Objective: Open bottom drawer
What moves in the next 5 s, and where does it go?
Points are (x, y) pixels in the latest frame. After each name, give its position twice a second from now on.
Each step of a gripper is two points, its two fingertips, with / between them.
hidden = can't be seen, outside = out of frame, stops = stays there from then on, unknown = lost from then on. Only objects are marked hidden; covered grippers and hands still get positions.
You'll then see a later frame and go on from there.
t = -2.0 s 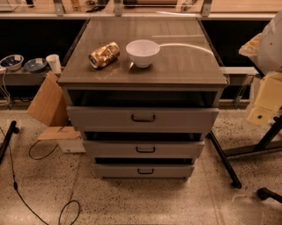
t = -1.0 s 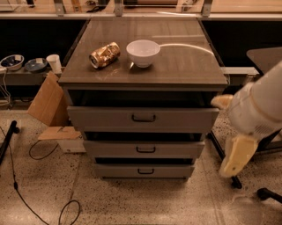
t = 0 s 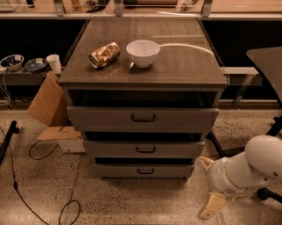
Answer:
robot gripper with yellow fingers: (198, 158)/(200, 217) (193, 167)/(194, 221) (189, 177)/(187, 223) (184, 178)/(181, 221) (179, 180)/(173, 219) (171, 183)/(164, 213) (161, 188)/(156, 200) (153, 187)/(152, 189) (149, 181)/(149, 184) (147, 177)/(147, 179) (145, 171)/(145, 173)

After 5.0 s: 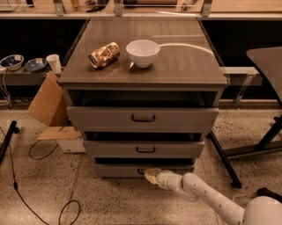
robot gripper with yellow fingers: (145, 171)/(145, 173) (142, 168)/(141, 170) (138, 163)/(137, 165) (135, 161)/(134, 164) (132, 160)/(131, 162) (130, 160)/(129, 162) (129, 161)/(128, 163) (128, 161)/(128, 163) (128, 162)/(128, 164) (126, 164)/(126, 166) (127, 166)/(126, 168)

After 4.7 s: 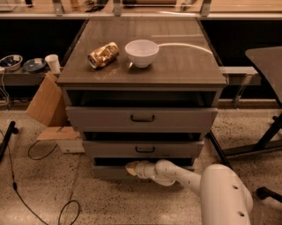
robot gripper with yellow fingers: (126, 165)/(126, 167) (127, 166)/(127, 168) (128, 167)/(128, 169) (131, 174)/(131, 176) (136, 194)/(137, 196) (145, 199)/(146, 202) (150, 198)/(150, 201) (150, 193)/(150, 195) (144, 184)/(144, 187) (140, 176)/(140, 179) (140, 172)/(140, 174)

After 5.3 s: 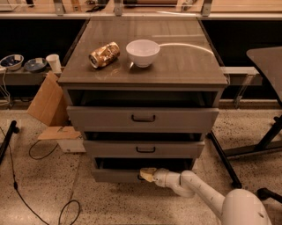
robot gripper with yellow fingers: (141, 170)/(141, 172) (139, 167)/(139, 170) (137, 164)/(137, 167) (135, 163)/(134, 166) (133, 163)/(132, 165) (131, 163)/(130, 166) (129, 164)/(128, 166) stops

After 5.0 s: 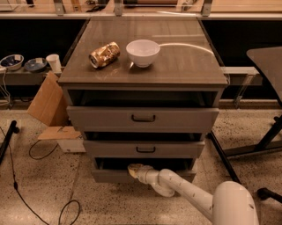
gray bottom drawer with black handle: (144, 171) (144, 172) (144, 172) (144, 172) (144, 172) (144, 173) (144, 175) (144, 177) (144, 179) (144, 182) (144, 185)
robot gripper with yellow fingers: (129, 166)/(128, 168) (139, 162)/(121, 176) (143, 161)/(120, 180) (141, 161)/(119, 183) (136, 163)/(119, 189) (133, 166)/(119, 195) (131, 171)/(121, 200) (134, 175)/(125, 207) (136, 180)/(128, 212) (140, 185)/(133, 218) (145, 190)/(140, 223)

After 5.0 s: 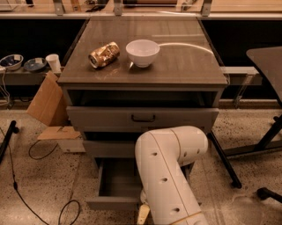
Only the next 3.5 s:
robot gripper with yellow fingers: (145, 190)/(140, 223) (149, 195)/(145, 223) (151, 198)/(147, 223) (155, 200)/(151, 223) (161, 199)/(157, 223) (167, 191)/(158, 223) (172, 185)/(161, 219) (175, 182)/(162, 217)

